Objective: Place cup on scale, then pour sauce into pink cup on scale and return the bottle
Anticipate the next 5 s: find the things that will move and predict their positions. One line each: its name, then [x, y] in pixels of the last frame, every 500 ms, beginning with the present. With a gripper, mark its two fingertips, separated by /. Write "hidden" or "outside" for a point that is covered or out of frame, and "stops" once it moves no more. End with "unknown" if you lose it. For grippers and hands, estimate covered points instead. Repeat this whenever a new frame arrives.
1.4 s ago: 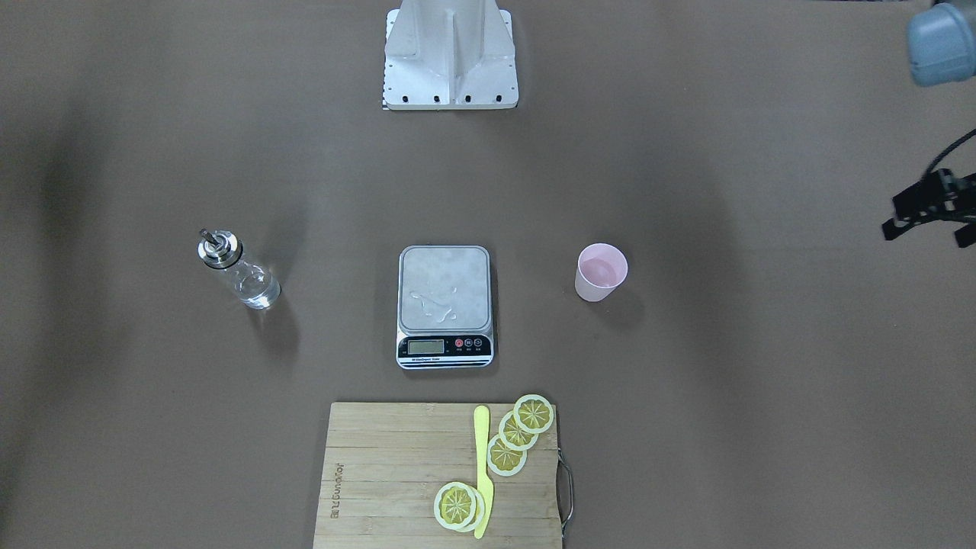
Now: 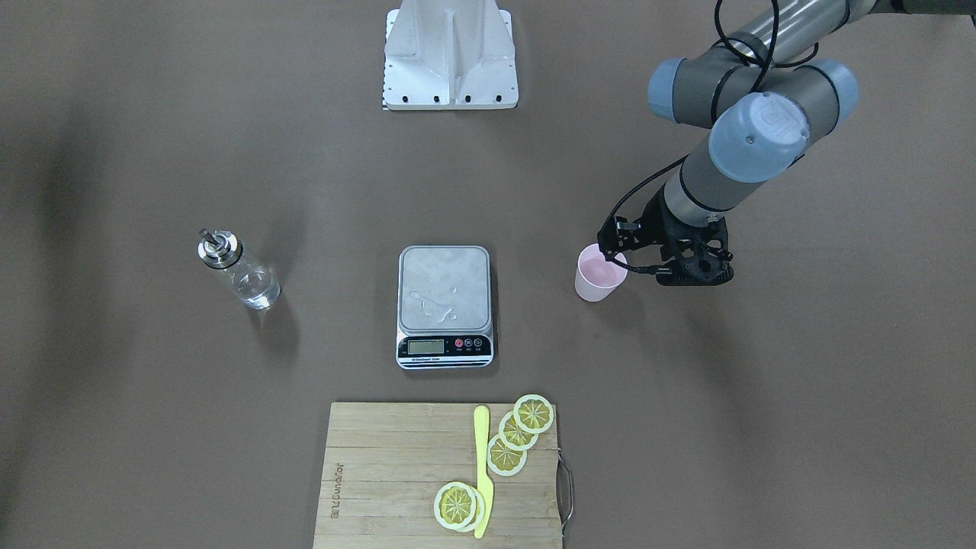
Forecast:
pink plastic cup: [601, 271] [601, 271] [601, 271] [598, 271] [571, 271] [514, 275] [457, 279] [443, 277] [435, 274] stops
robot's left gripper: [663, 255]/[610, 254] [643, 259]/[610, 258] [636, 271]/[611, 270] [623, 270]/[619, 270] [614, 269]/[613, 269] [561, 274]/[560, 274] [487, 267]/[486, 268] [462, 261]/[461, 261] [462, 260]/[461, 261] [459, 257]/[458, 257] [475, 250]/[457, 252]

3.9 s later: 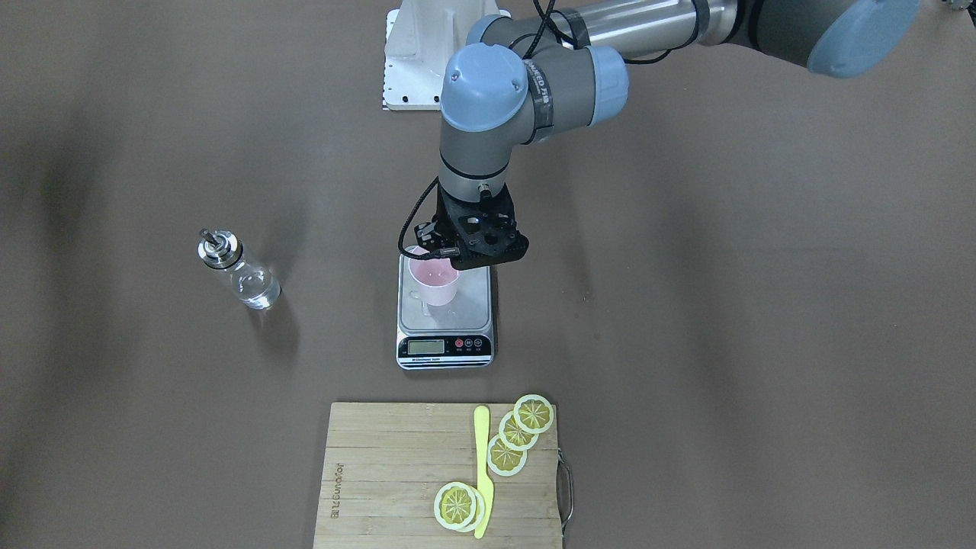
robot's left gripper: [463, 262]/[462, 262] [460, 258]/[459, 258] [465, 253]/[458, 254] [507, 241]/[453, 244] [582, 232]/[518, 232] [658, 249]/[591, 246] [673, 254]/[606, 251] stops
robot's right gripper: outside outside outside outside outside [64, 222]/outside [117, 231]/[52, 267] [146, 244]/[87, 280] [214, 231]/[162, 266] [260, 231]/[211, 265] [266, 244]/[216, 277]

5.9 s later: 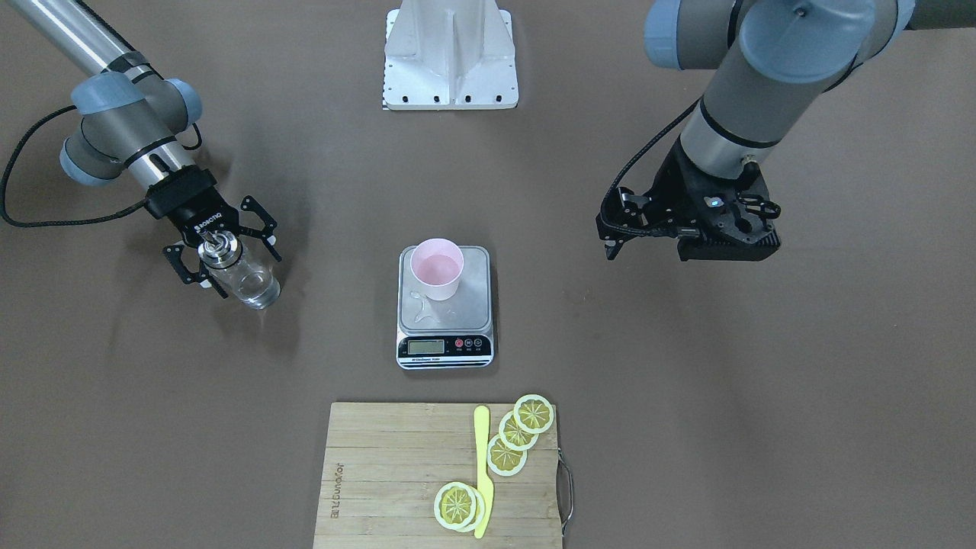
clear glass bottle with metal spout: [241, 270] [241, 273] [241, 275] [243, 273] [247, 270] [256, 272] [266, 273] [281, 269] [307, 253] [321, 248] [320, 259]
robot's left gripper: [679, 255]/[612, 253] [680, 256]/[614, 254] [681, 257]/[614, 255] [680, 257]/[614, 255] [685, 257]/[618, 253] [756, 263]/[687, 252] [841, 269]/[772, 249] [912, 259]/[846, 233] [939, 251]/[877, 224] stops
robot's right gripper: [279, 264]/[228, 297] [280, 272]/[229, 305] [276, 278]/[228, 309] [273, 283]/[234, 308] [282, 275]/[244, 299] [304, 256]/[262, 278] [299, 280]/[259, 299] [312, 278]/[280, 292] [331, 258]/[309, 269] [319, 261]/[306, 273] [314, 271]/[303, 283]

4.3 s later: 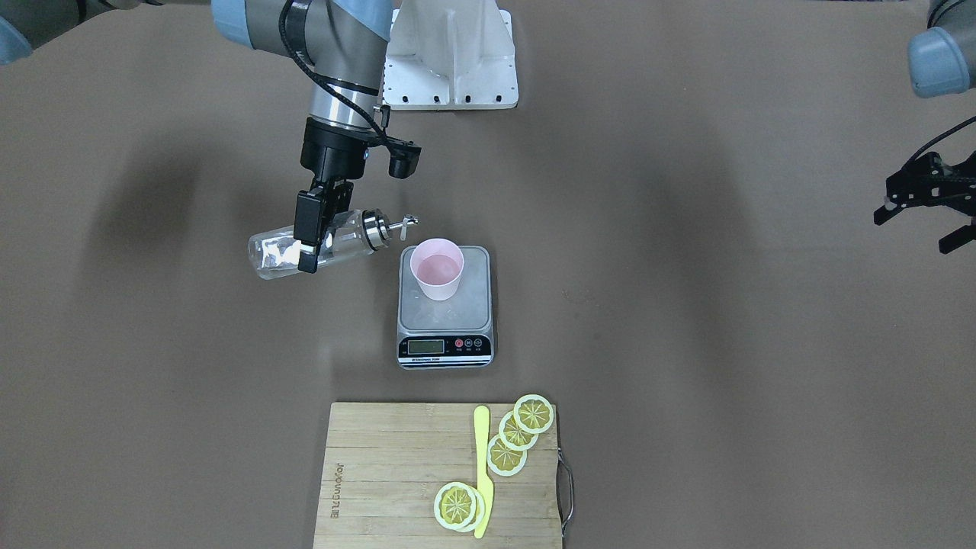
clear glass bottle with metal spout: [322, 244] [321, 254] [321, 264] [321, 272] [321, 275] [320, 276] [317, 271] [309, 243] [297, 232] [302, 236] [314, 244]
robot's right gripper: [324, 258]/[308, 270] [315, 266]/[303, 278] [318, 277]/[308, 289] [314, 286]/[306, 298] [314, 288]/[309, 301] [308, 290]/[305, 303] [310, 289]/[308, 301] [303, 260]/[302, 270] [285, 242]/[283, 252] [292, 257]/[288, 267] [315, 265]/[303, 275]

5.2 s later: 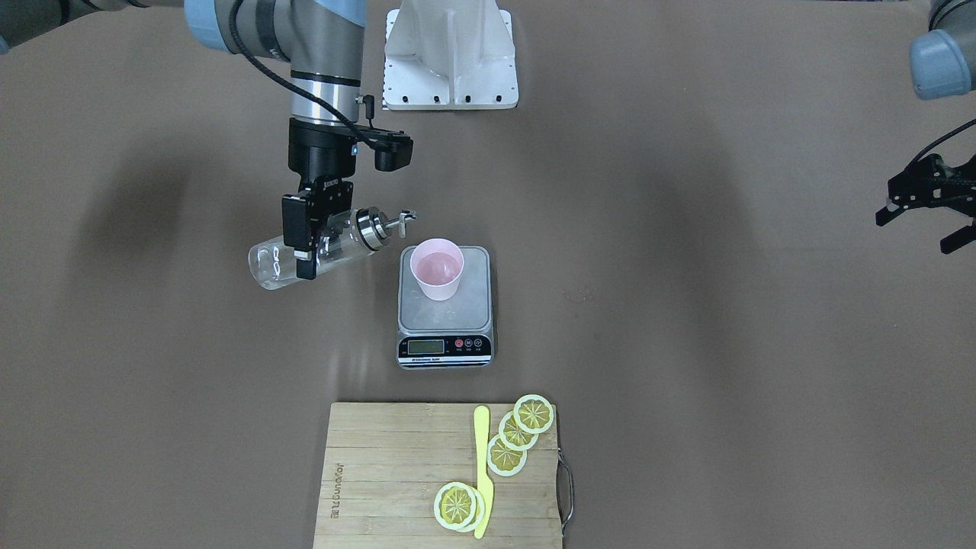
clear glass bottle with metal spout: [320, 249] [304, 246] [289, 243] [275, 240] [257, 252] [240, 265] [226, 275] [227, 270] stops
robot's left gripper: [941, 248]/[881, 221] [951, 245]/[889, 219] [959, 261]/[898, 233] [959, 263]/[899, 235] stops
robot's right gripper: [328, 263]/[308, 276] [324, 261]/[287, 279] [314, 253]/[268, 272] [307, 255]/[259, 275] [299, 274]/[255, 296] [272, 280]/[229, 302] [251, 288]/[210, 310] [245, 285]/[204, 306] [260, 275]/[221, 297] stops

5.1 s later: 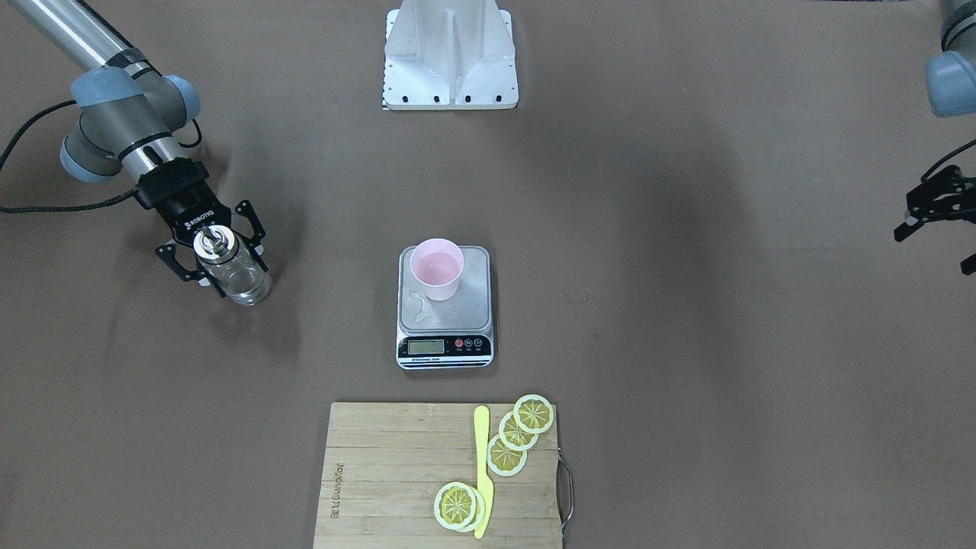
robot's left gripper: [961, 269]/[899, 238] [961, 269]/[899, 238] [961, 269]/[899, 239] [963, 269]/[901, 238] [963, 268]/[901, 238] [964, 268]/[902, 237] [965, 269]/[902, 238] [973, 269]/[910, 239] outside/[919, 242] outside/[937, 241] outside/[972, 236]
robot's right gripper: [265, 274]/[227, 297] [267, 270]/[222, 296] [258, 264]/[207, 293] [250, 262]/[198, 289] [256, 252]/[205, 277] [250, 241]/[200, 265] [217, 218]/[162, 244] [148, 213]/[87, 237] [61, 264]/outside outside outside

